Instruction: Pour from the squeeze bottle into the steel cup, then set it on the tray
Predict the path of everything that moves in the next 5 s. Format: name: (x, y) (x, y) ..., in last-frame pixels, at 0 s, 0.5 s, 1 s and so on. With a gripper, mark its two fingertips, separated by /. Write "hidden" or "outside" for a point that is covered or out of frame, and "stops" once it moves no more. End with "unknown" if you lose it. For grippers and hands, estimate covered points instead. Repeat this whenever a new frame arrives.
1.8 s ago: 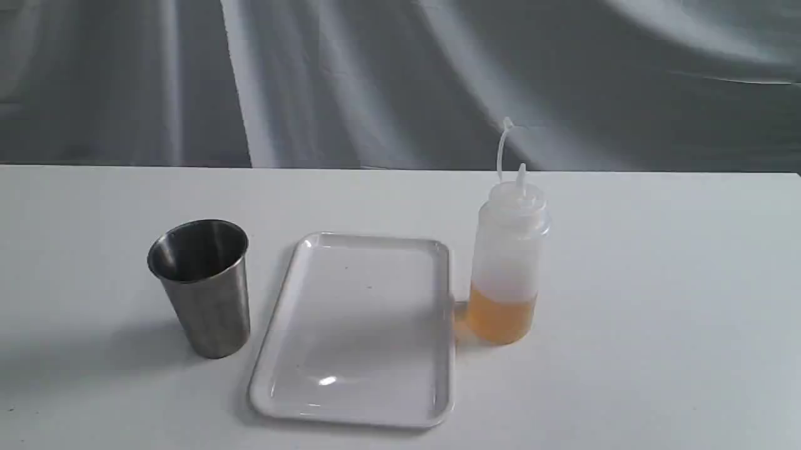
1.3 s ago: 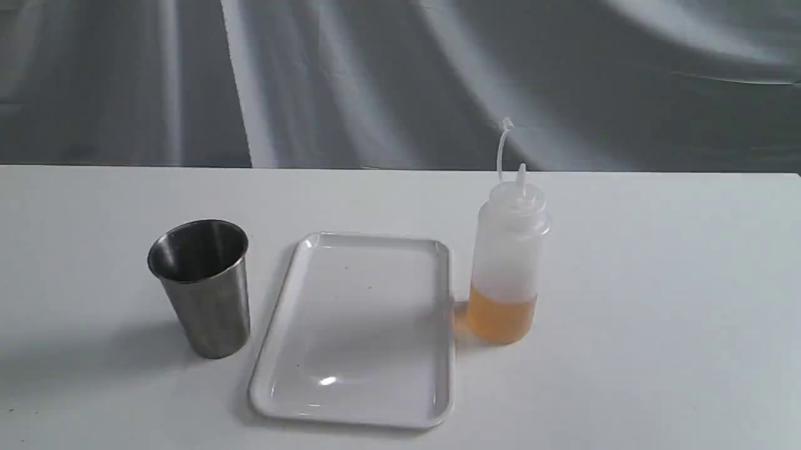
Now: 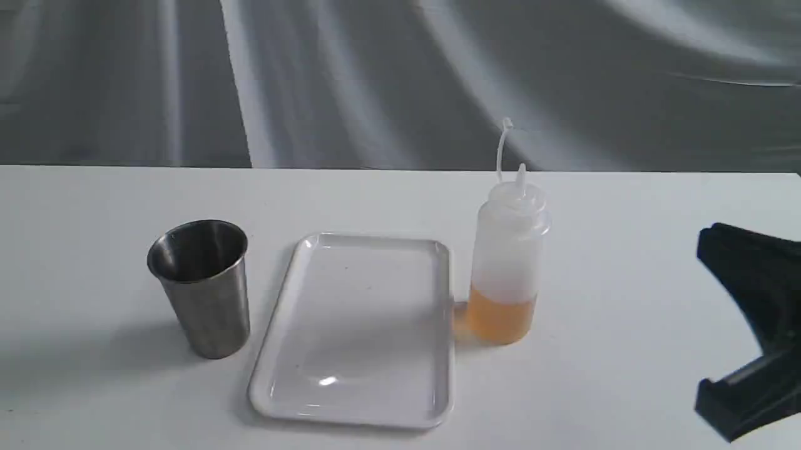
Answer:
translucent squeeze bottle with amber liquid: (508, 259) (508, 259) (508, 259) (508, 259) (508, 259) (508, 259) (508, 259) (514, 259) (509, 254) (517, 257) (527, 245)
robot's right gripper: (712, 240)/(712, 240) (584, 284)/(584, 283) (484, 347)/(587, 304) (483, 337)/(585, 308) (486, 293)/(588, 284) (483, 265)/(583, 250) (462, 278)/(553, 256) (471, 269)/(560, 249) (460, 244)/(547, 221) (472, 238)/(529, 223) (492, 241)/(552, 222)

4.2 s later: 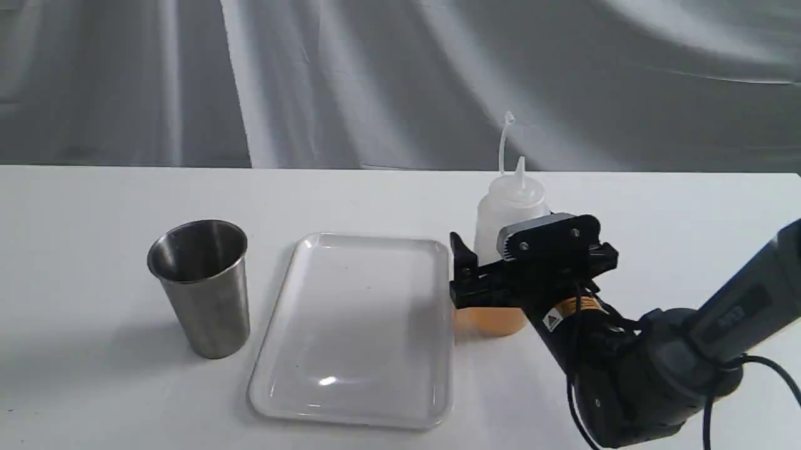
translucent squeeze bottle with amber liquid: (507, 252) (523, 260) (523, 210) (501, 153) (472, 117) (435, 110) (425, 122) (408, 141) (380, 149) (354, 170) (347, 173)
robot's right gripper: (458, 241)/(544, 218) (476, 243)/(533, 227) (481, 207)/(545, 180) (498, 104)/(580, 75) (411, 112)/(488, 68) (380, 94)/(452, 34) (374, 142)/(437, 94) (360, 147)/(420, 100) (352, 158)/(400, 106) (322, 195)/(348, 132) (338, 204)/(349, 138)

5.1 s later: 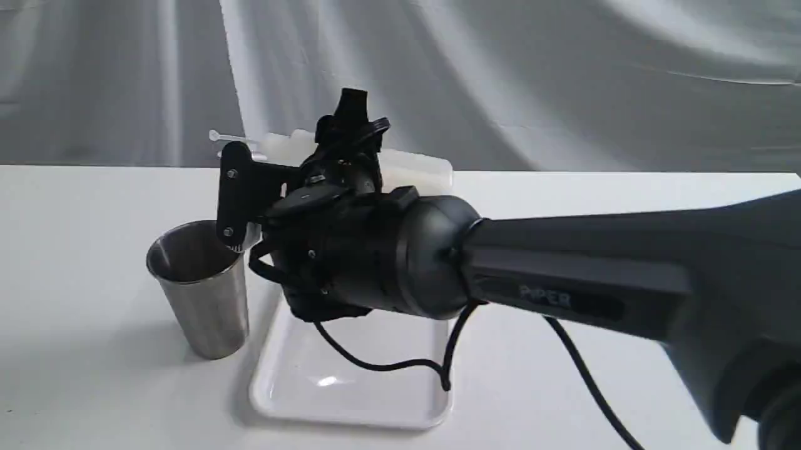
translucent squeeze bottle with amber liquid: (347, 172) (343, 167) (333, 155) (325, 139) (322, 130) (322, 127) (322, 124) (322, 125) (325, 137) (334, 167) (338, 177)
robot's right gripper: (342, 201)/(350, 136) (344, 193)/(343, 128) (340, 182)/(325, 118) (332, 166)/(309, 104) (328, 154)/(299, 94) (332, 152)/(296, 95) (333, 152)/(294, 97) (332, 152)/(294, 96) (326, 159)/(305, 96) (330, 187)/(331, 123) (319, 196)/(347, 138)

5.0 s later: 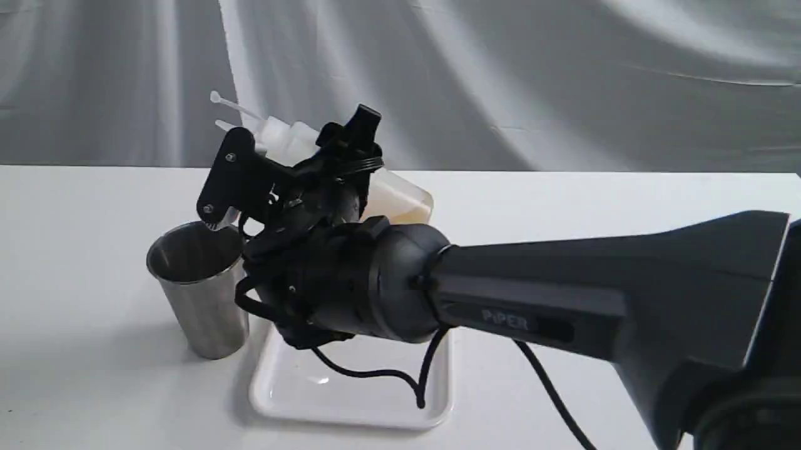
translucent squeeze bottle with amber liquid: (338, 177) (383, 159) (430, 126) (459, 92) (436, 132) (395, 186) (404, 195) (419, 195) (409, 224) (390, 249) (384, 270)
robot's right gripper: (319, 196)/(347, 138) (324, 154)/(386, 122) (362, 92)/(446, 80) (413, 55)/(505, 48) (364, 118)/(439, 98) (312, 201)/(372, 161) (351, 190)/(413, 168) (359, 175)/(422, 150) (353, 207)/(412, 178) (340, 238)/(394, 209) (337, 271)/(389, 240)

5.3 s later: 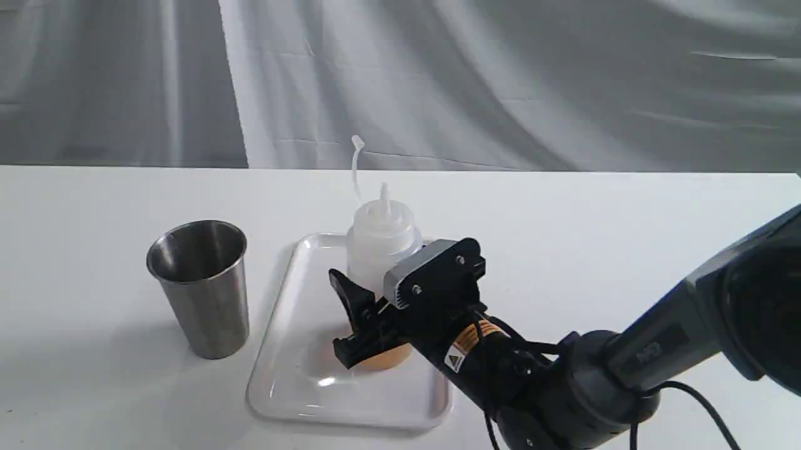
robot's right gripper: (336, 277)/(388, 246) (335, 277)/(387, 246) (326, 281)/(394, 241) (328, 292)/(399, 250) (354, 314)/(429, 267) (424, 341)/(478, 298) (522, 307)/(522, 307) (753, 338)/(753, 338) outside outside outside

